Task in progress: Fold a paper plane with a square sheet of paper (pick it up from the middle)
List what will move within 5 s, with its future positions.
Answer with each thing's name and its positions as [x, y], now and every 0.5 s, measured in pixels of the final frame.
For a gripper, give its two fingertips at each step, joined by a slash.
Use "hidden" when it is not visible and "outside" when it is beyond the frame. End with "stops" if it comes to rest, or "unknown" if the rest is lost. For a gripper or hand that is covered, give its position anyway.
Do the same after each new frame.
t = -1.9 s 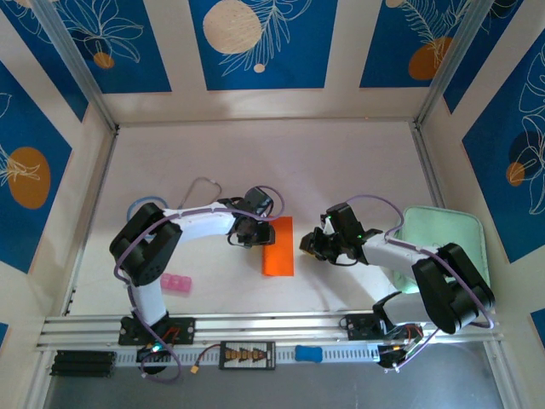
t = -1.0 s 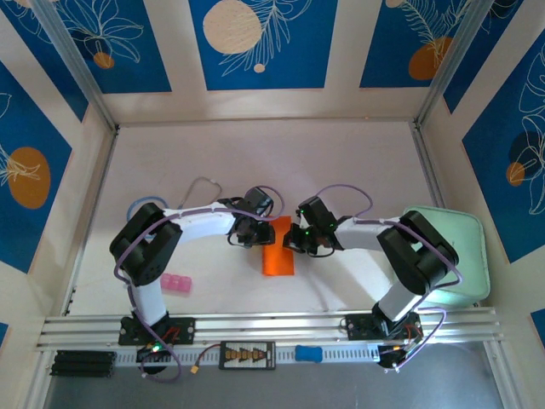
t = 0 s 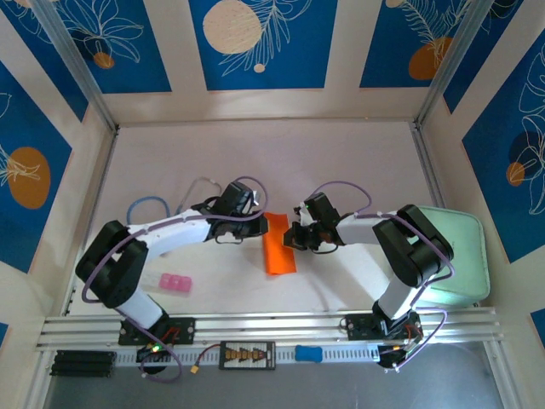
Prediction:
robot's left gripper: [265, 228]/[266, 228] [274, 235]/[274, 235] [268, 242]/[268, 242] [264, 244]/[264, 244] [270, 243]/[271, 243] [265, 253]/[265, 253] [272, 252]/[272, 252] [265, 261]/[265, 260] [272, 258]/[272, 258] [266, 266]/[266, 266] [272, 264]/[272, 264]

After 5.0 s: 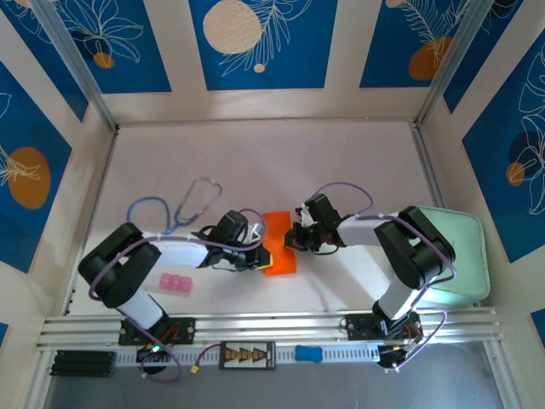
robot's left gripper: [271, 264]/[272, 263] [266, 274]/[267, 274] [260, 268]/[260, 268] [268, 236]/[268, 236] [265, 242]/[266, 242] [266, 236]/[266, 235] [264, 232]/[265, 232] [264, 229]/[264, 229] [260, 225]/[261, 224] [257, 216]/[257, 216] [252, 212]/[253, 212]

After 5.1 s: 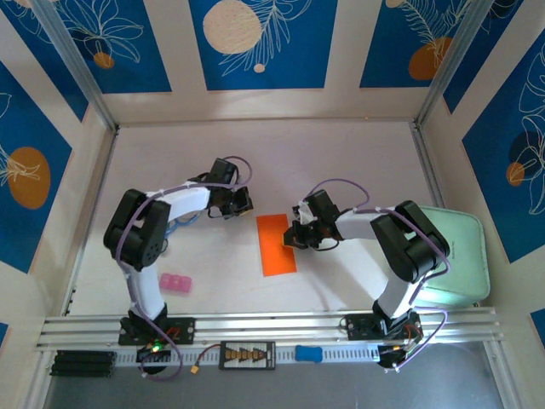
robot's left gripper: [250, 209]/[250, 209] [261, 216]/[261, 216] [267, 221]/[268, 221] [266, 223]/[267, 223] [266, 223]/[267, 223] [267, 224]/[267, 224] [268, 225]/[268, 225] [263, 215]/[272, 212] [264, 228]/[275, 231] [278, 254]/[292, 269] [283, 252]/[296, 273]
robot's right gripper: [284, 244]/[284, 244] [286, 231]/[297, 235] [296, 251]/[305, 255] [287, 256]/[297, 261] [287, 259]/[297, 264] [280, 249]/[289, 254] [282, 248]/[288, 252] [286, 244]/[286, 244] [286, 239]/[289, 242] stops

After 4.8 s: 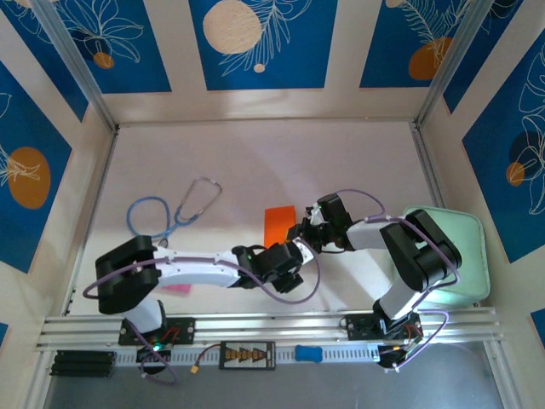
robot's left gripper: [283, 255]/[296, 276] [282, 251]/[292, 268] [285, 256]/[290, 263] [289, 258]/[290, 259] [296, 255]/[296, 256] [292, 256]/[293, 257] [292, 257]/[292, 257] [292, 256]/[292, 257] [290, 256]/[291, 256] [282, 252]/[282, 253] [275, 252]/[276, 252]
robot's right gripper: [286, 239]/[289, 241] [286, 238]/[288, 240] [286, 238]/[288, 240] [290, 234]/[296, 239] [313, 235]/[318, 239] [306, 251]/[306, 252] [300, 255]/[300, 255] stops

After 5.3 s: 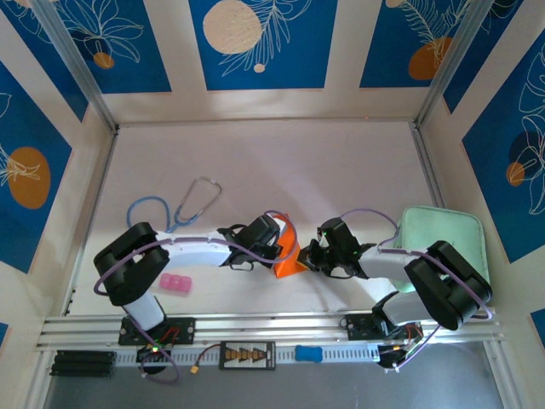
robot's right gripper: [299, 259]/[299, 260] [298, 259]/[299, 260] [298, 259]/[298, 260] [298, 259]/[298, 259] [297, 259]/[298, 259] [297, 259]/[298, 259] [296, 255]/[296, 255] [282, 250]/[282, 250] [282, 253]/[282, 253] [284, 253]/[284, 253] [285, 247]/[285, 247]

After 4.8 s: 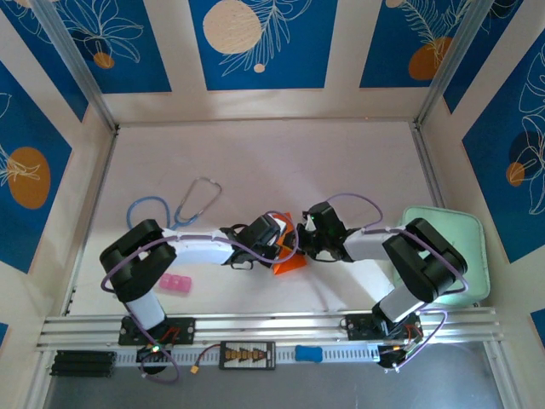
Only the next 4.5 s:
robot's left gripper: [273, 251]/[273, 252] [273, 251]/[273, 252] [273, 251]/[273, 252] [273, 251]/[273, 252] [273, 251]/[273, 252] [268, 250]/[274, 253] [282, 252]/[283, 252] [287, 263]/[287, 264] [281, 270]/[282, 271] [281, 275]/[281, 275]
robot's right gripper: [283, 243]/[284, 243] [287, 246]/[288, 246] [293, 243]/[293, 243] [293, 237]/[293, 237] [289, 251]/[289, 251] stops

